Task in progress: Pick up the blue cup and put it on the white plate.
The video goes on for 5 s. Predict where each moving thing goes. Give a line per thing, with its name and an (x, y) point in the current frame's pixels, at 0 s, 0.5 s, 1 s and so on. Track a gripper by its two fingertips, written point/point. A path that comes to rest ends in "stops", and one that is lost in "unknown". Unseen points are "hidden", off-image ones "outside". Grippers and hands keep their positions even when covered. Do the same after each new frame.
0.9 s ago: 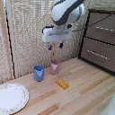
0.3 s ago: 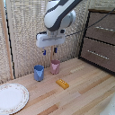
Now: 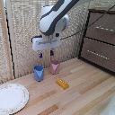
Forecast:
blue cup: (39, 73) (39, 73) (39, 73) (39, 73) (39, 71) (39, 66) (34, 62) (24, 63) (13, 71) (8, 82) (9, 89)
gripper: (51, 55)/(42, 57) (50, 60)/(41, 62) (49, 65)/(40, 67) (48, 70)/(41, 71) (46, 72)/(45, 73) (45, 66)/(45, 67) (41, 59)/(40, 59) (29, 59)/(29, 59) (17, 68)/(17, 69) (12, 79)/(11, 80) (12, 89)/(12, 89)

